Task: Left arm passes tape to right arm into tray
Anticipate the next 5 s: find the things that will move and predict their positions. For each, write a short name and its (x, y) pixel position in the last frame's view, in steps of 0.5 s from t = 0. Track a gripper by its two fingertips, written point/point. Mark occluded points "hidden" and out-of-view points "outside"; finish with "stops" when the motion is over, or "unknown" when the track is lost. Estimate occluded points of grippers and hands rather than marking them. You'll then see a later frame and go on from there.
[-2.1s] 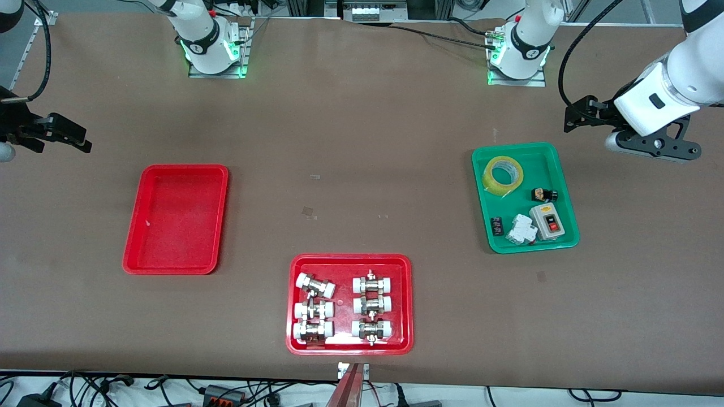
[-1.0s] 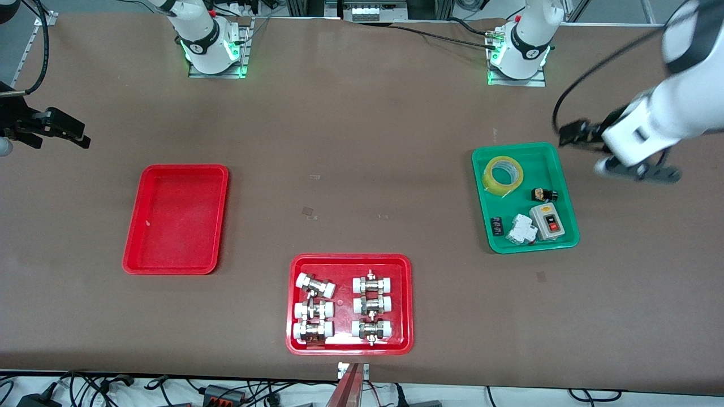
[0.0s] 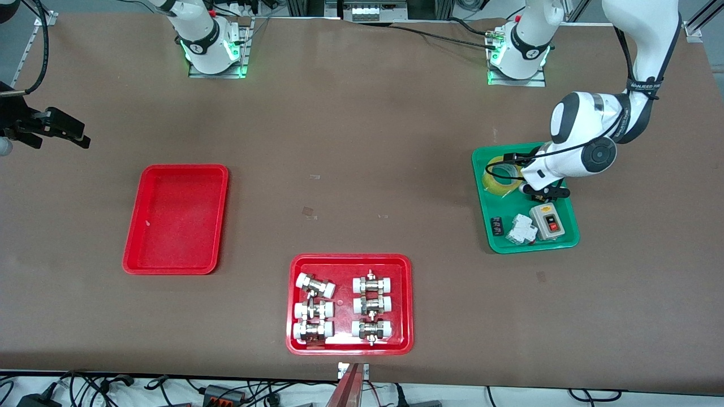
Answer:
yellow tape roll: (502, 175) (502, 175) (509, 174) (506, 167) (469, 151) (417, 151) (367, 170) (350, 181) (343, 182) (336, 184) (336, 186)
robot's left gripper: (507, 161)/(536, 164) (504, 167)/(529, 170) (518, 172)/(526, 172) (541, 166)/(548, 166) (530, 127)/(538, 129) (429, 151)/(435, 148) (375, 155)/(381, 152) (358, 167)/(364, 164) (347, 172)/(352, 169) stops
robot's right gripper: (41, 144)/(86, 144) (41, 144)/(86, 144) (41, 144)/(86, 144) (41, 144)/(86, 144) (67, 147)/(106, 145) (119, 159)/(154, 155) (189, 176)/(216, 164) (247, 192)/(263, 174) (303, 199)/(320, 179) (309, 202)/(327, 182) (309, 201)/(328, 181)

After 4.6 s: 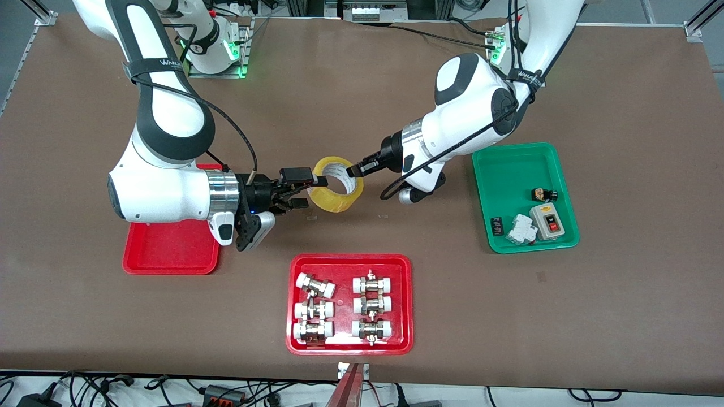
yellow tape roll: (335, 184) (337, 186) (337, 187) (337, 187) (337, 187) (336, 187) (264, 214) (195, 224) (178, 218) stops
robot's left gripper: (348, 173)/(353, 171) (349, 175)/(354, 172) (350, 176)/(355, 173) (351, 176)/(356, 173) (368, 197)/(386, 189) (461, 169)/(495, 158) (532, 147)/(573, 149) (562, 129)/(610, 129) (571, 119)/(617, 116) (574, 124)/(620, 122) (578, 135)/(625, 132)
robot's right gripper: (308, 202)/(326, 183) (311, 200)/(329, 180) (319, 190)/(329, 178) (319, 190)/(329, 178) (320, 190)/(330, 178) (319, 190)/(329, 178) (251, 219)/(260, 212) (173, 223)/(175, 223) (166, 217)/(167, 215) (160, 215)/(166, 209) (156, 221)/(168, 211)

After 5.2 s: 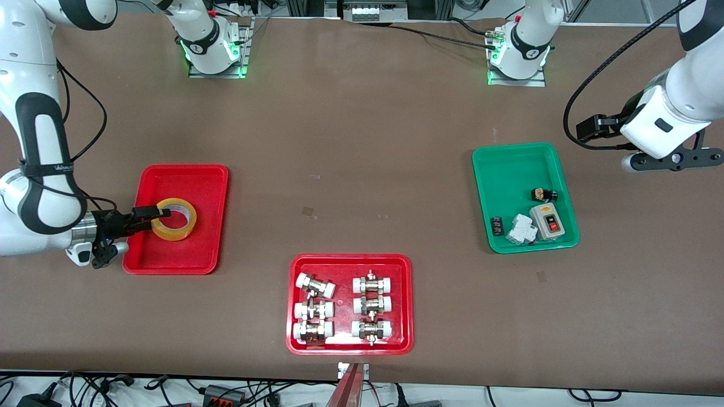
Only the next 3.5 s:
robot's right gripper: (153, 225)/(168, 213) (145, 232)/(166, 217) (127, 239)/(158, 227) (98, 204)/(139, 198) (50, 209)/(98, 207) (28, 208)/(75, 208) (34, 190)/(81, 190) (41, 154)/(87, 154)

